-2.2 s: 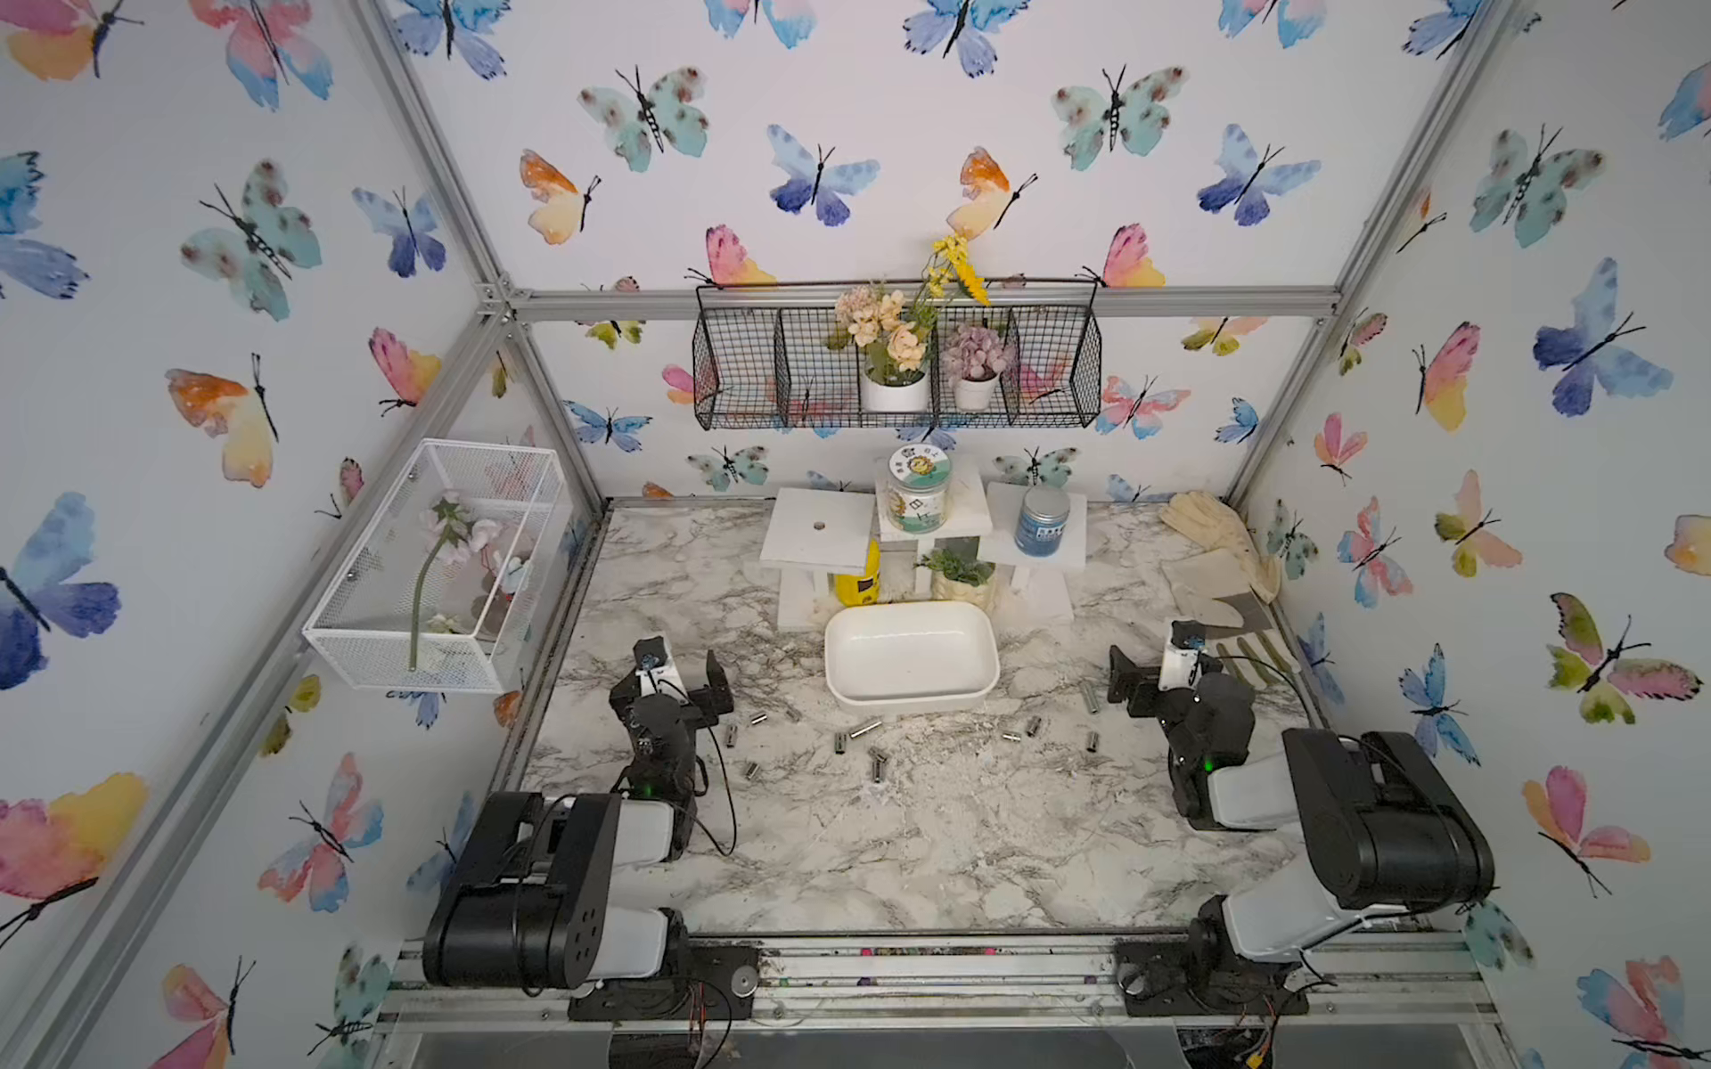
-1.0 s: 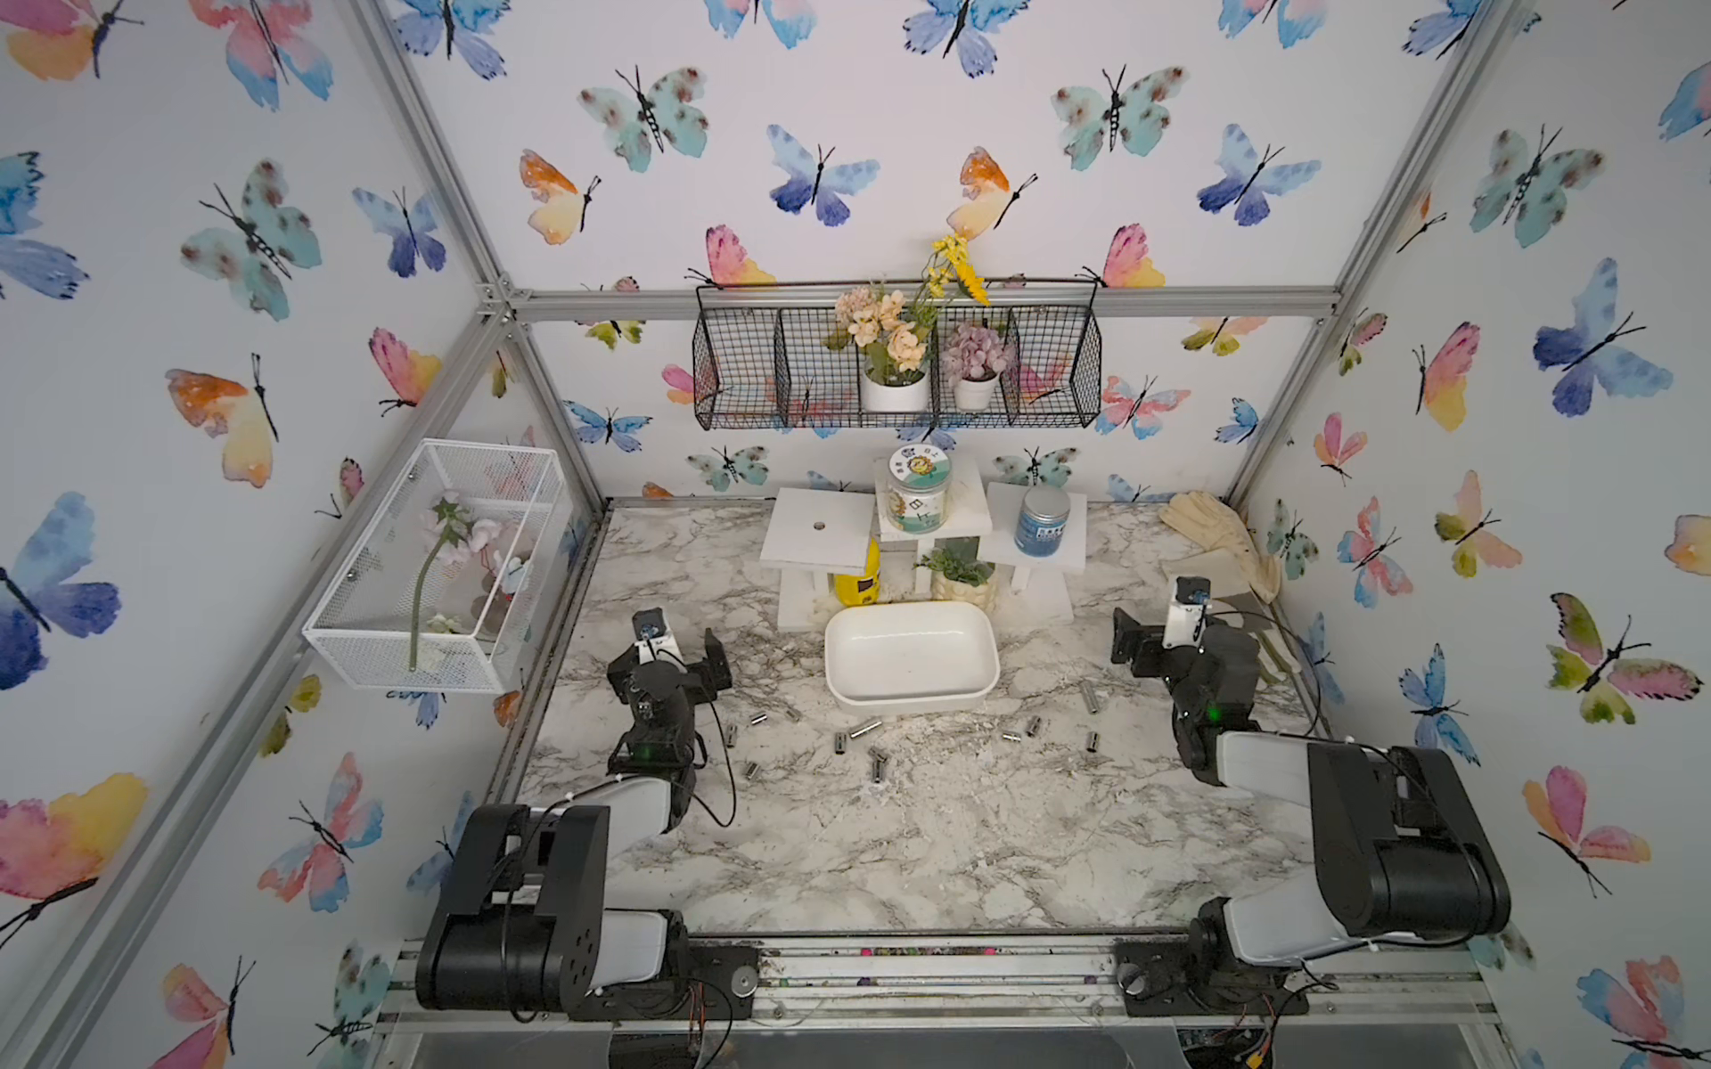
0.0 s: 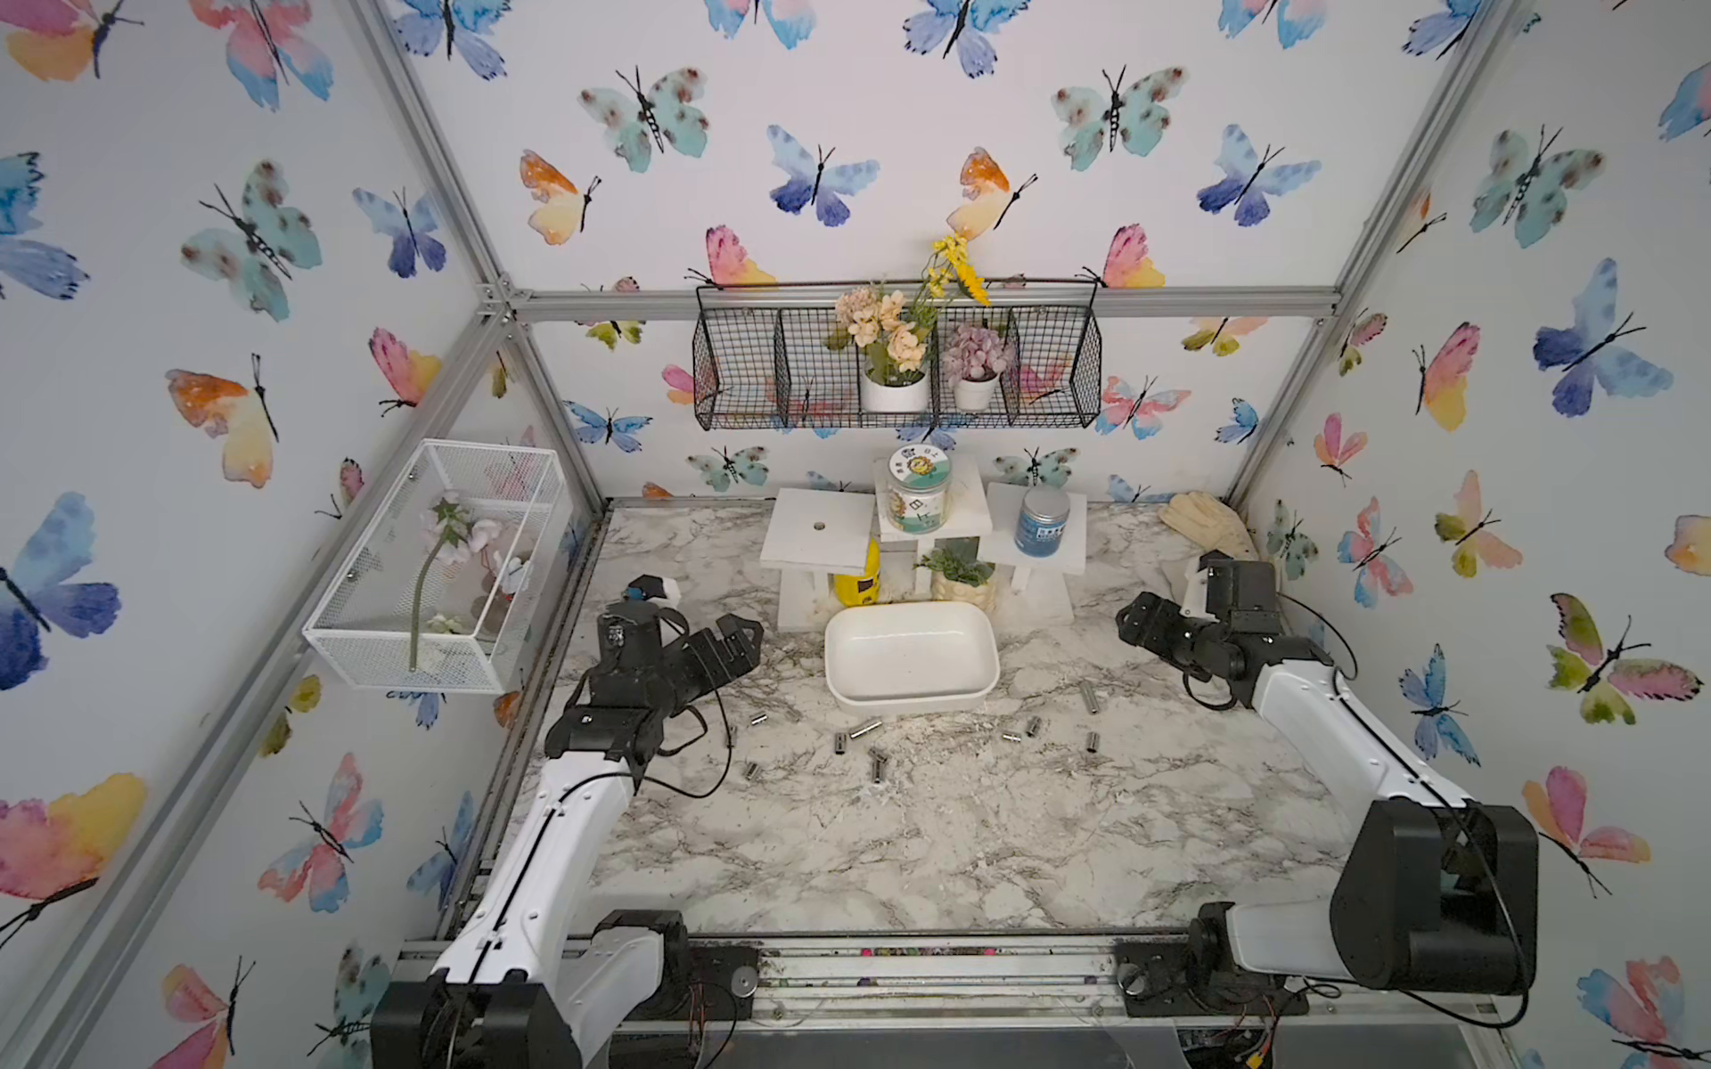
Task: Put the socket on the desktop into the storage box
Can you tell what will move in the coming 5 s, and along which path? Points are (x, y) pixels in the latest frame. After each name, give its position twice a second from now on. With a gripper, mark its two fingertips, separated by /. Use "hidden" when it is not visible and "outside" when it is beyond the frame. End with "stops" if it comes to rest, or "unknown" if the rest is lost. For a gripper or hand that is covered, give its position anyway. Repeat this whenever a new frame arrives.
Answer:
long silver socket: (1091, 698) (1091, 698) (1091, 698) (1091, 698) (1092, 695) (1094, 692) hidden hidden hidden (954, 676) (945, 676)
left gripper: (738, 617)/(762, 633) (803, 646)/(825, 666) (867, 675)/(889, 698) (893, 687)/(914, 711) (892, 687)/(913, 711) (889, 684)/(910, 708) (882, 677)/(902, 701) (856, 673)/(877, 698) (840, 675)/(861, 699) stops
right gripper: (1117, 623)/(1144, 596) (1102, 649)/(1127, 634) (1086, 676)/(1111, 672) (1081, 693)/(1102, 693) (1084, 695)/(1100, 695) (1073, 680)/(1089, 680) (1032, 653)/(1048, 653) (976, 657)/(992, 657) (957, 668)/(973, 668) stops

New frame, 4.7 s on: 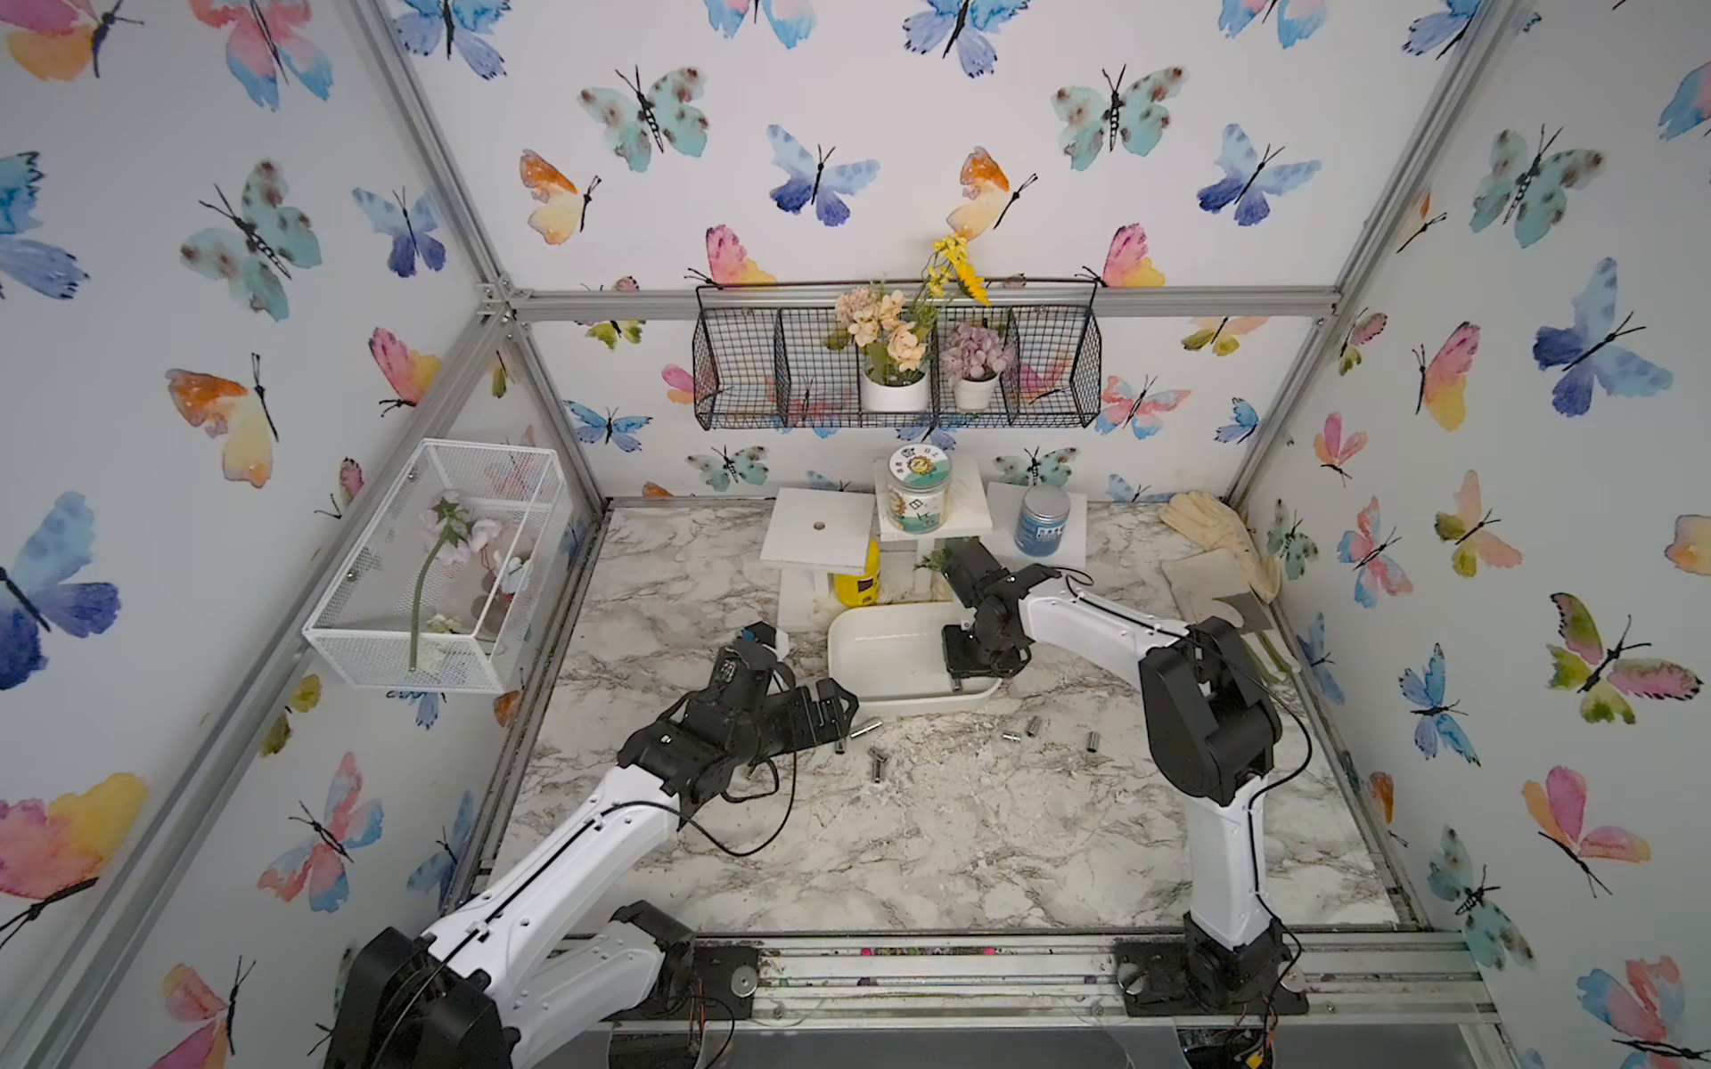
left gripper: (834, 681)/(855, 706) (837, 681)/(858, 706) (906, 687)/(925, 714) (943, 694)/(959, 721) (959, 701)/(975, 727) (960, 703)/(976, 730) (958, 703)/(974, 730) (939, 694)/(955, 720) (873, 673)/(893, 696) (838, 674)/(859, 697) (827, 680)/(849, 702)
right gripper: (949, 671)/(970, 671) (949, 663)/(970, 663) (987, 671)/(1008, 671) (1036, 707)/(1058, 709) (1067, 730)/(1090, 732) (1080, 740)/(1099, 741) (1081, 735)/(1096, 735) (1064, 696)/(1077, 696) (1011, 664)/(1025, 664) (970, 657)/(983, 657) (950, 659)/(963, 659)

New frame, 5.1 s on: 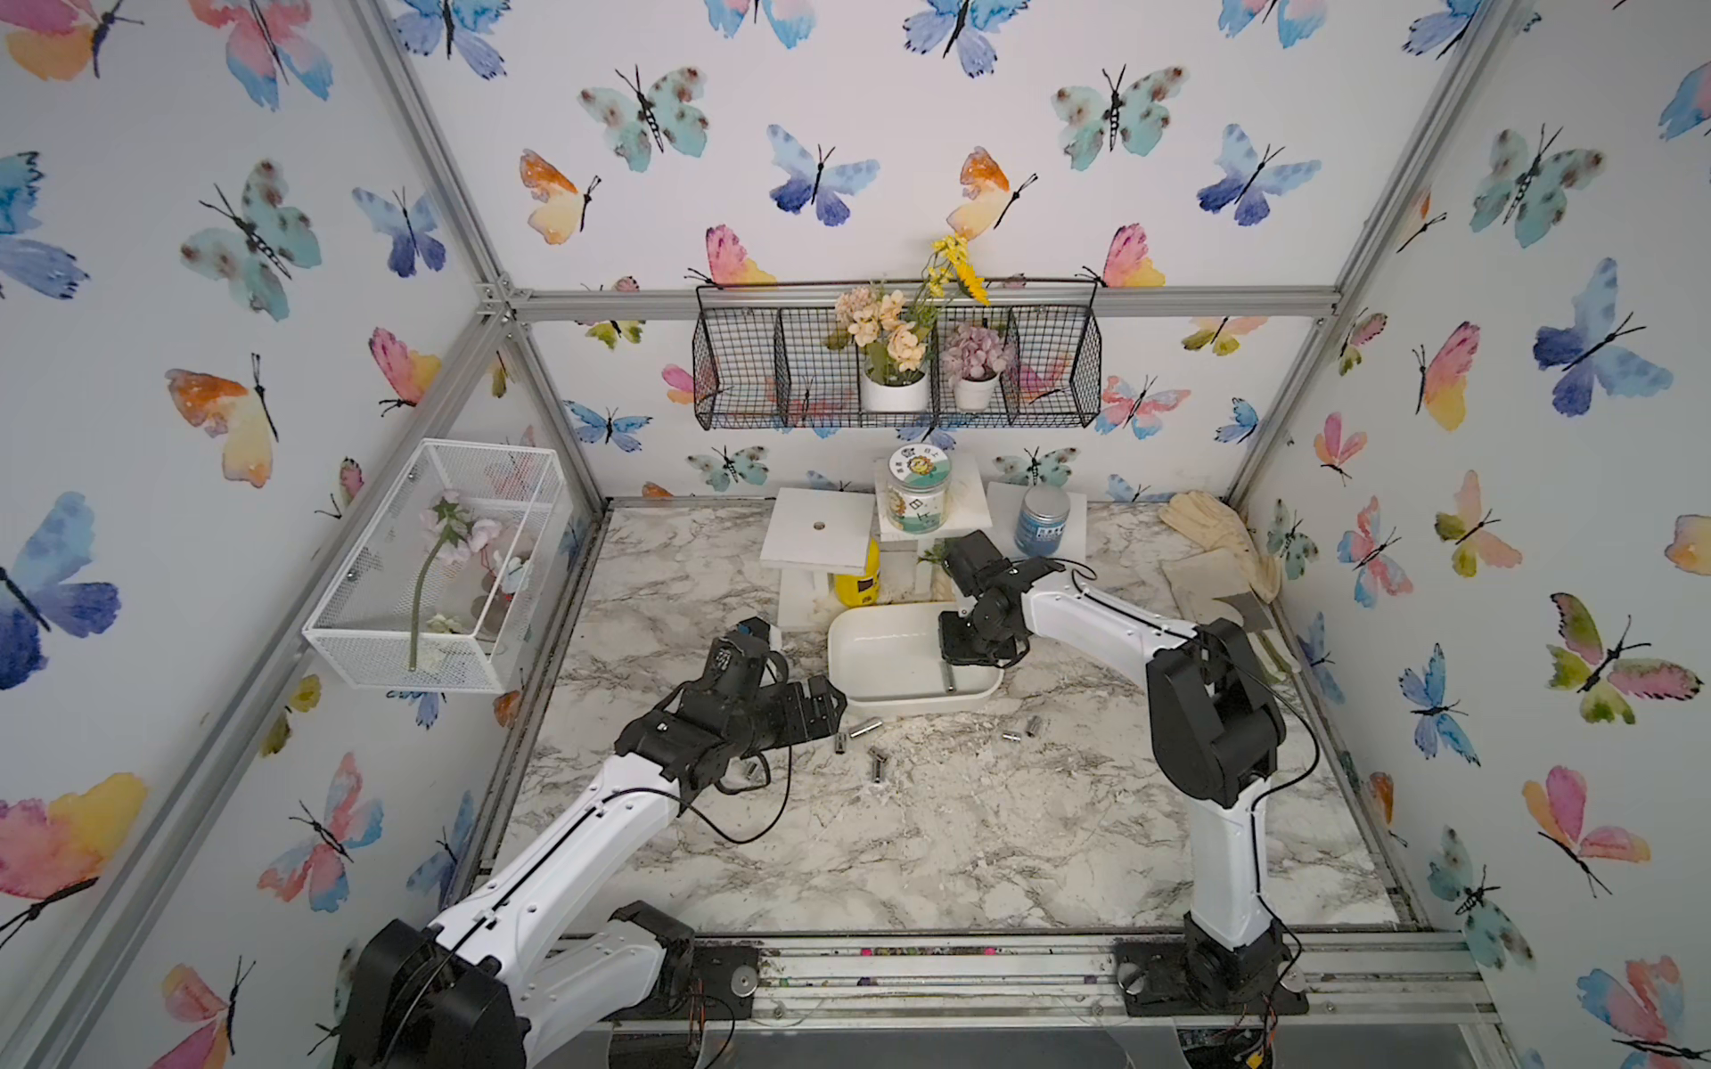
left gripper: (826, 681)/(847, 703) (824, 684)/(844, 706) (822, 686)/(841, 709) (817, 688)/(835, 712) (808, 691)/(827, 715) (798, 695)/(818, 717) (787, 702)/(811, 719) stops
right gripper: (946, 660)/(960, 660) (945, 662)/(962, 662) (944, 664)/(964, 664) (941, 666)/(962, 666) (936, 667)/(956, 667) (922, 672)/(940, 675) (889, 685)/(906, 695) (890, 694)/(906, 704) stops

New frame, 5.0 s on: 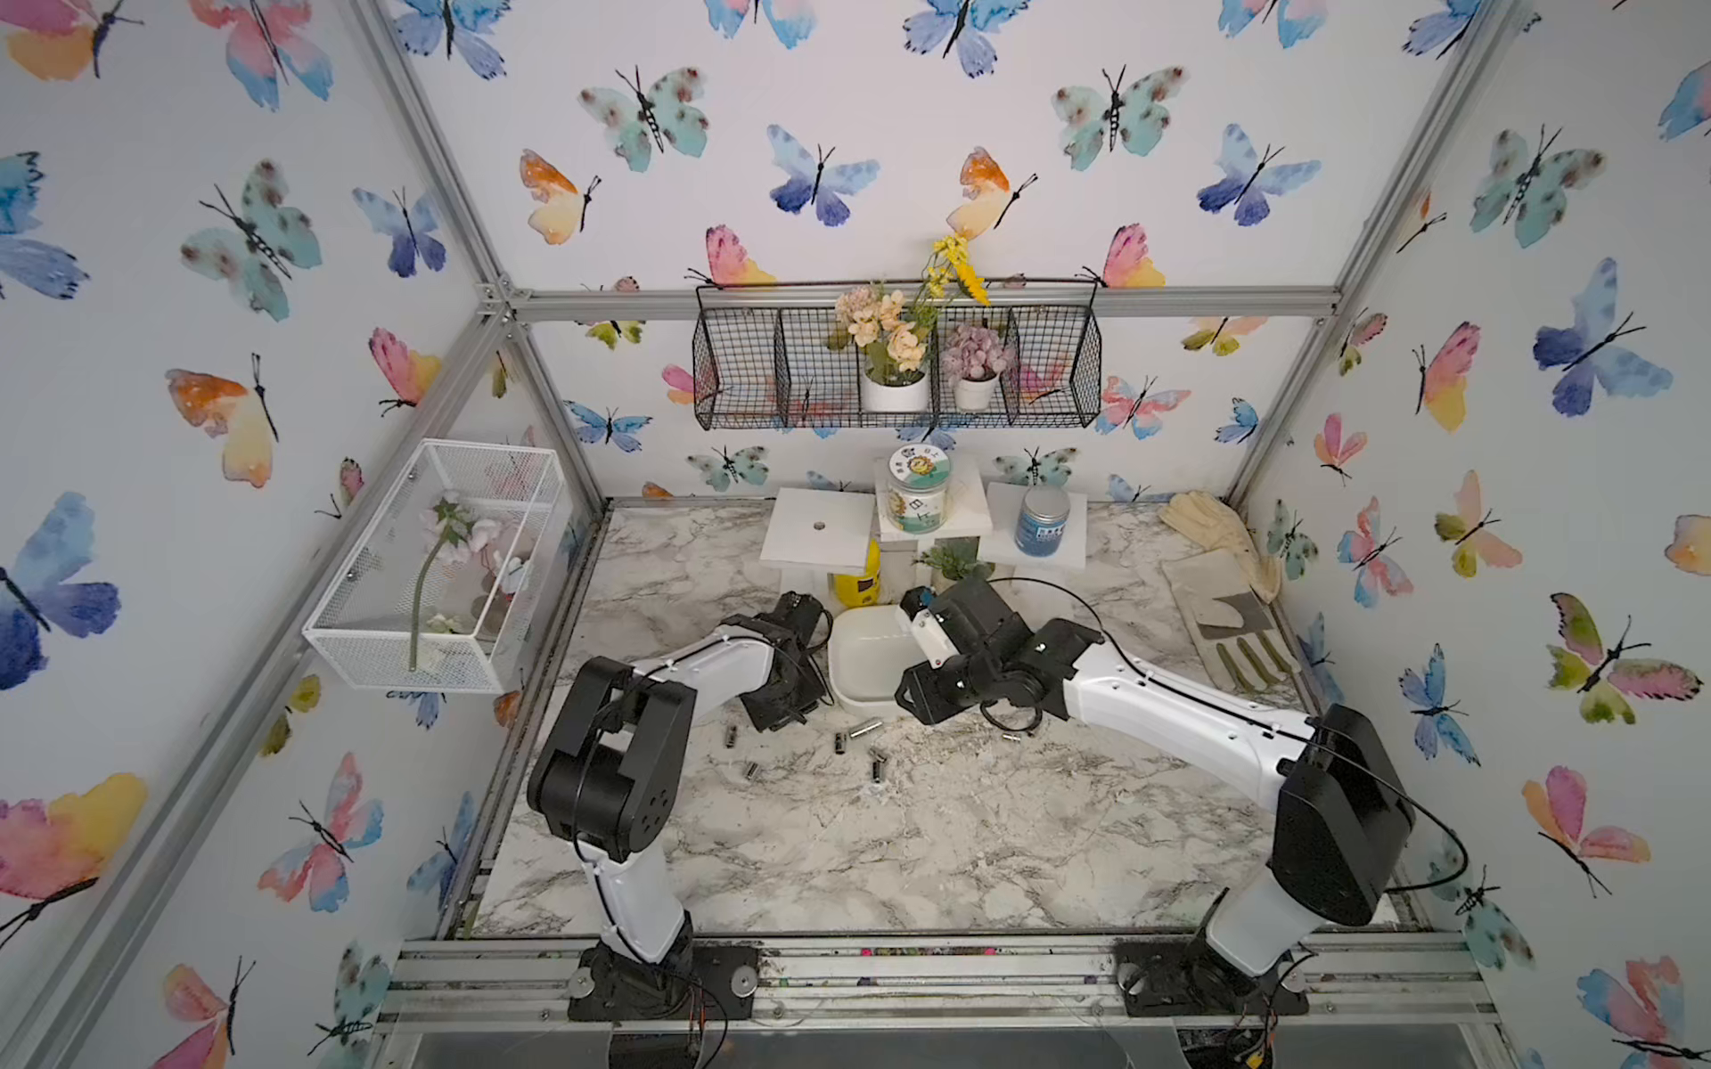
left gripper: (789, 708)/(799, 719) (789, 702)/(800, 713) (800, 676)/(810, 687) (840, 660)/(851, 671) (866, 663)/(877, 673) (869, 670)/(879, 681) (865, 671)/(880, 683) (861, 671)/(880, 684) (830, 685)/(848, 698) (786, 723)/(805, 736) (750, 762)/(771, 773)

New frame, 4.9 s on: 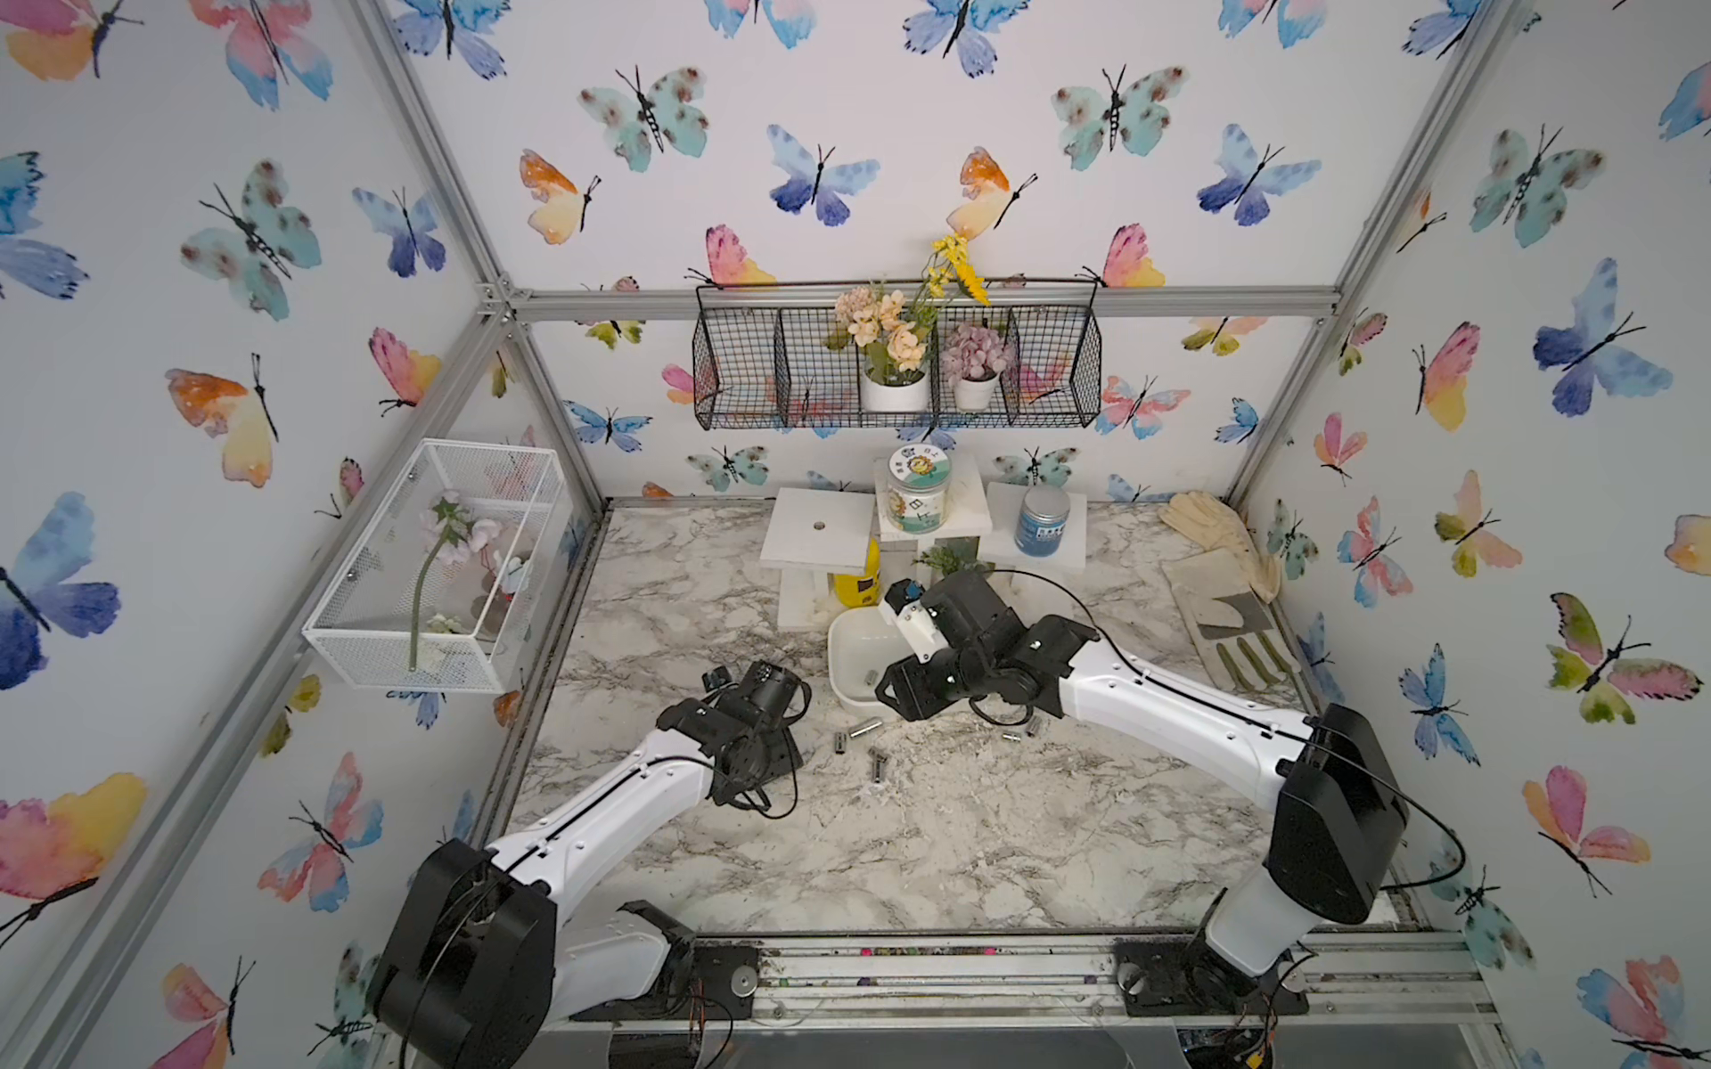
left gripper: (751, 762)/(773, 772) (741, 767)/(762, 778) (741, 767)/(762, 778) (743, 767)/(759, 776) (748, 763)/(759, 771) (760, 741)/(771, 749) (794, 700)/(805, 708) (850, 663)/(861, 671) (872, 663)/(882, 671) stops
right gripper: (877, 695)/(893, 706) (874, 695)/(890, 706) (874, 695)/(890, 706) (876, 696)/(892, 707) (878, 696)/(894, 707) (882, 688)/(898, 699) (893, 687)/(909, 698) (920, 676)/(936, 690) (933, 679)/(949, 692) stops

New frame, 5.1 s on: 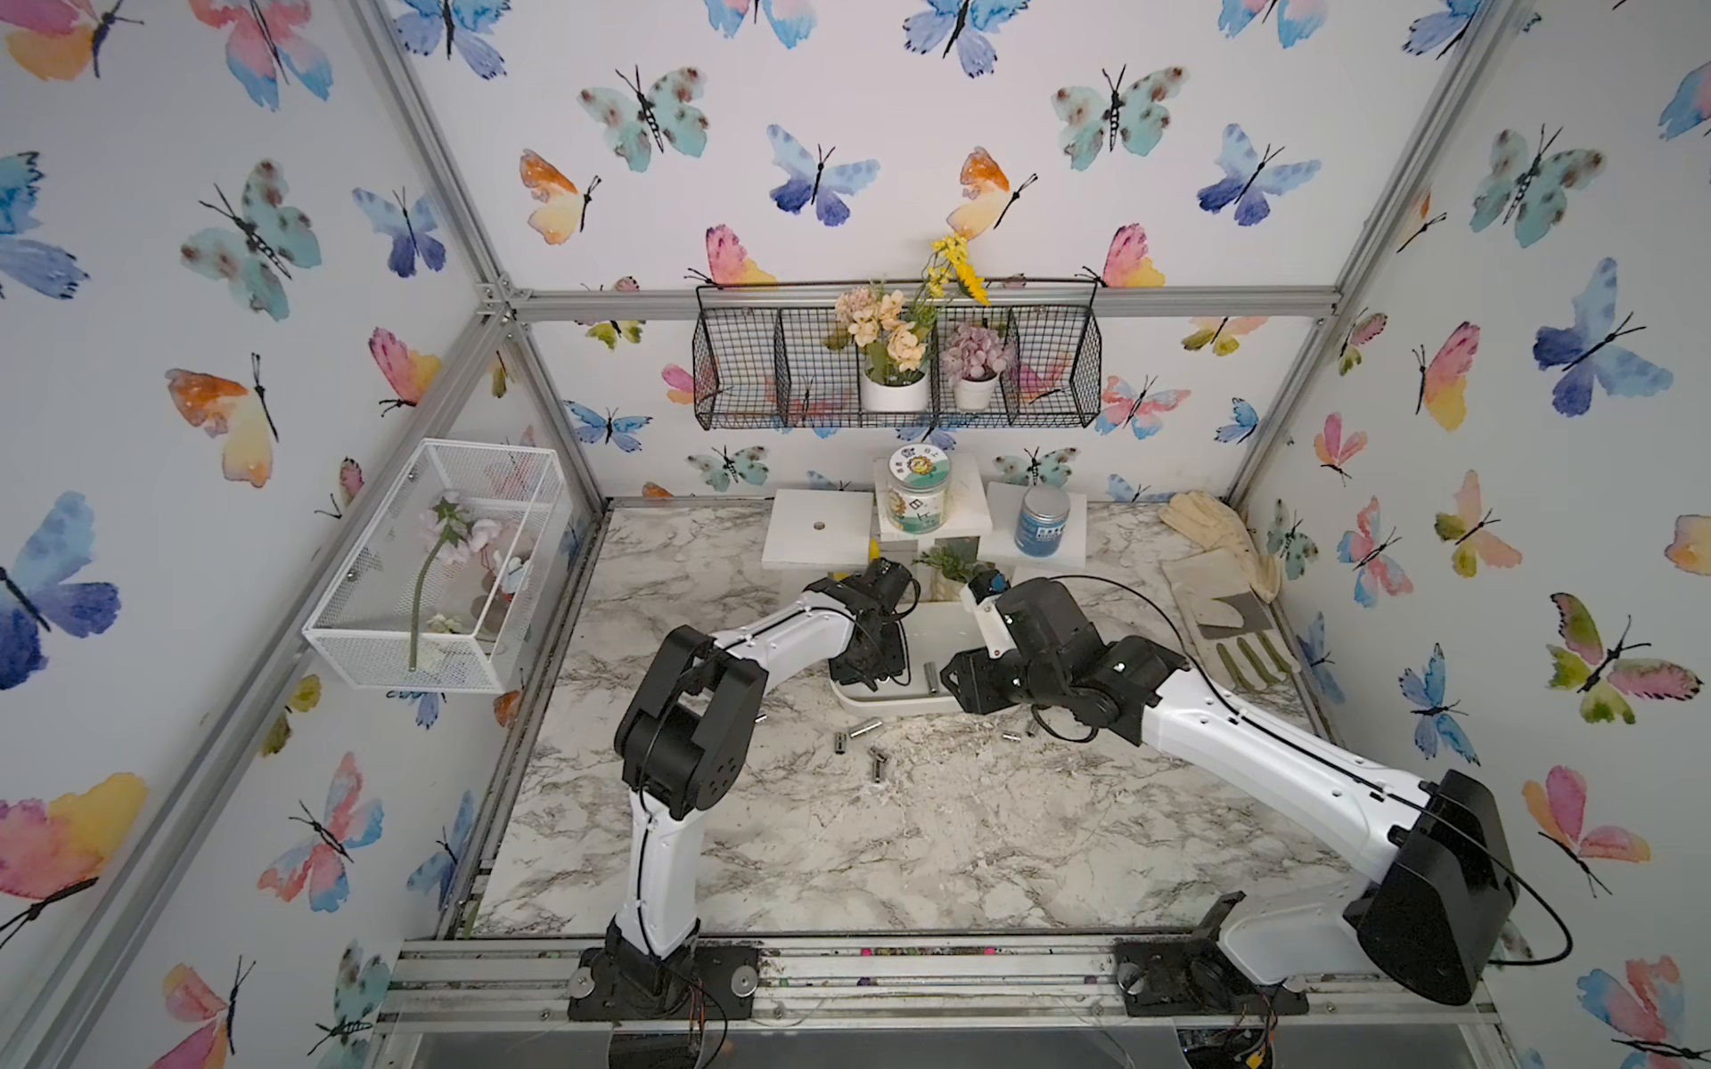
left gripper: (872, 668)/(890, 679) (869, 668)/(888, 679) (869, 673)/(888, 687) (899, 689)/(912, 706) (926, 706)/(937, 724) (930, 715)/(941, 733) (928, 718)/(939, 737) (927, 720)/(937, 738) (925, 721)/(936, 740) (898, 708)/(909, 727) (869, 695)/(880, 714)
right gripper: (941, 679)/(957, 692) (949, 679)/(962, 692) (973, 668)/(987, 681) (1012, 684)/(1026, 693) (1029, 709)/(1045, 714) (1027, 720)/(1044, 725) (1027, 724)/(1041, 729) (1024, 722)/(1037, 727) (1019, 717)/(1033, 722) (1014, 683)/(1027, 689) (1008, 649)/(1021, 655)

